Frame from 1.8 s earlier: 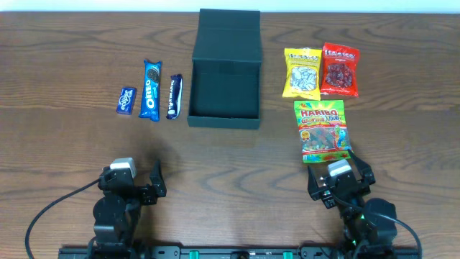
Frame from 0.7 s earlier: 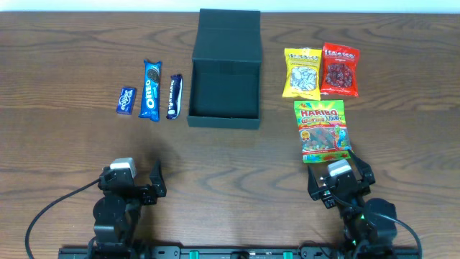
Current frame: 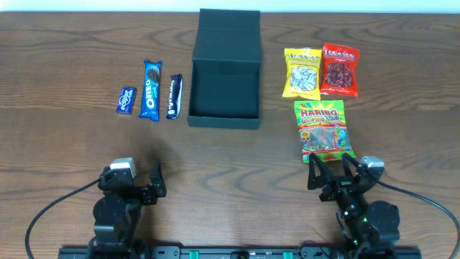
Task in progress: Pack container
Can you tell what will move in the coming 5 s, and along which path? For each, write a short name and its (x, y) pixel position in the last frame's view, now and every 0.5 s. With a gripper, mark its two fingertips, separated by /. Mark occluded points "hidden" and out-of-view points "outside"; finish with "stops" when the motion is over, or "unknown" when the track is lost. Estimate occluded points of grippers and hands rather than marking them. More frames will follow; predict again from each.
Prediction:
green Haribo candy bag: (323, 131) (323, 131) (323, 131) (323, 131) (323, 127) (316, 130) (275, 105) (234, 81) (225, 89) (223, 95) (223, 96)
right gripper: (312, 155)/(346, 154) (313, 140)/(345, 130) (306, 124)/(341, 119) (300, 109)/(338, 108) (306, 115)/(325, 114) (304, 118)/(317, 117) (266, 98)/(277, 93) (227, 80)/(236, 71) (219, 96)/(228, 79) (220, 103)/(233, 75) (274, 75)/(306, 69)

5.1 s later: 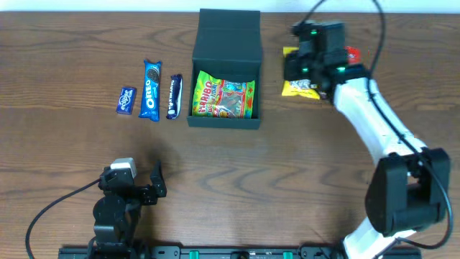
blue Oreo pack: (150, 90) (150, 90) (150, 90) (150, 90) (150, 90) (150, 90) (150, 90) (153, 90) (152, 65) (194, 40) (228, 46)
left gripper: (157, 161)/(108, 168) (159, 162)/(108, 168) (158, 141)/(104, 145) (163, 98)/(115, 98) (166, 86)/(124, 86) (167, 85)/(130, 85) (167, 93)/(134, 92) (160, 97)/(145, 96) (158, 74)/(147, 73) (187, 53)/(179, 47) (215, 57)/(207, 45)
right gripper: (287, 69)/(323, 68) (283, 65)/(321, 65) (283, 44)/(321, 45) (283, 41)/(321, 43) (282, 46)/(321, 47) (282, 51)/(321, 52) (282, 52)/(321, 53) (282, 52)/(321, 53) (293, 48)/(329, 53) (305, 47)/(340, 55) (311, 48)/(345, 56)

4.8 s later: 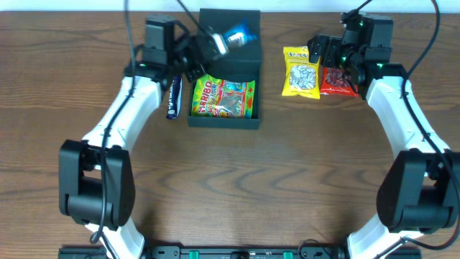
blue Oreo pack: (229, 41) (227, 57) (226, 74) (225, 83) stops
yellow candy bag: (301, 72) (301, 72) (301, 72) (301, 72) (301, 72) (300, 71) (280, 66) (222, 63) (207, 83) (206, 90) (207, 94)
left gripper: (214, 54)/(208, 43) (217, 62)/(206, 48) (220, 70)/(203, 53) (203, 66)/(174, 55) (182, 56)/(144, 55) (183, 56)/(145, 55) (180, 55)/(142, 54) (161, 53)/(123, 51) (135, 51)/(99, 48) (133, 49)/(97, 46) (132, 47)/(96, 45)
right gripper: (311, 47)/(345, 55) (311, 49)/(345, 56) (311, 50)/(345, 57) (306, 54)/(340, 60) (296, 65)/(325, 69) (294, 73)/(313, 75) (281, 72)/(292, 72) (232, 77)/(242, 74) (212, 91)/(224, 89) (199, 100)/(221, 98) (198, 100)/(222, 97)

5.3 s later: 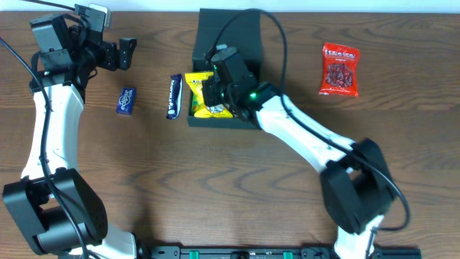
green Haribo candy bag: (223, 96) (223, 96) (223, 96) (224, 97) (230, 98) (233, 99) (236, 99) (233, 103) stops
yellow candy bag: (208, 94) (211, 94) (212, 93) (213, 93) (219, 95) (222, 96) (225, 97) (222, 103) stops
dark box with open lid: (226, 69) (226, 69) (226, 69) (226, 69) (231, 71) (234, 72) (235, 73) (231, 76) stops
left gripper: (132, 47)/(96, 45) (132, 48)/(97, 45) (132, 48)/(97, 46) (134, 50)/(98, 47) (134, 50)/(98, 47) (138, 51)/(103, 48) (144, 54)/(110, 50) (145, 55)/(111, 51) (145, 71)/(127, 69) (184, 84)/(178, 80) (194, 83)/(192, 79)
right gripper: (206, 94)/(226, 90) (205, 103)/(214, 101) (217, 85)/(225, 83) (245, 88)/(252, 86) (252, 98)/(259, 97) (242, 94)/(249, 93) (225, 85)/(233, 83) (214, 94)/(221, 93) (236, 77)/(243, 76) (245, 91)/(252, 89) (240, 104)/(247, 102)

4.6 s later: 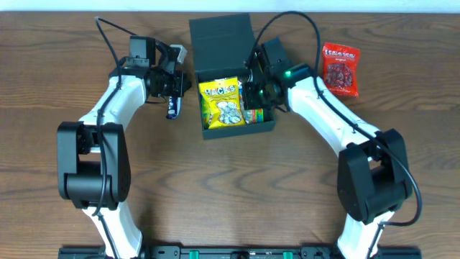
left gripper: (189, 85)/(185, 81) (196, 83)/(194, 78) (196, 85)/(194, 80) (190, 89)/(188, 84) (196, 101)/(195, 96) stops
right gripper: (246, 96)/(253, 95) (238, 106)/(245, 105) (231, 107)/(238, 106) (225, 103)/(232, 101) (221, 106)/(229, 104) (250, 85)/(259, 84) (297, 52)/(309, 53) (316, 59)/(332, 61) (331, 65)/(351, 69) (331, 67)/(350, 71) (330, 57)/(354, 61)

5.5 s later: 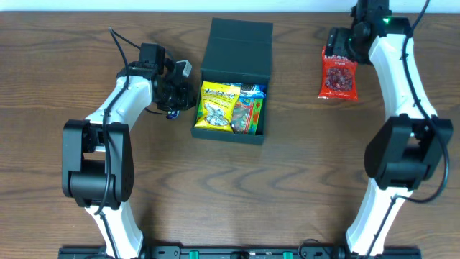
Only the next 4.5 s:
red candy bag: (339, 73) (339, 72) (338, 67) (307, 66) (246, 90) (245, 107) (246, 112) stops
left gripper: (196, 101)/(195, 96) (196, 101)/(195, 96) (196, 102)/(195, 97) (193, 98)/(192, 93) (172, 81)/(171, 76) (138, 70)/(135, 65) (138, 70)/(135, 65) (138, 70)/(135, 65) (138, 70)/(135, 65) (139, 74)/(136, 69)
right gripper: (328, 43)/(359, 49) (328, 60)/(350, 63) (329, 57)/(340, 59) (300, 53)/(310, 55) (235, 77)/(246, 78) (232, 93)/(245, 95) (232, 96)/(248, 98) (233, 94)/(249, 95) (235, 109)/(245, 109) (243, 94)/(252, 94)

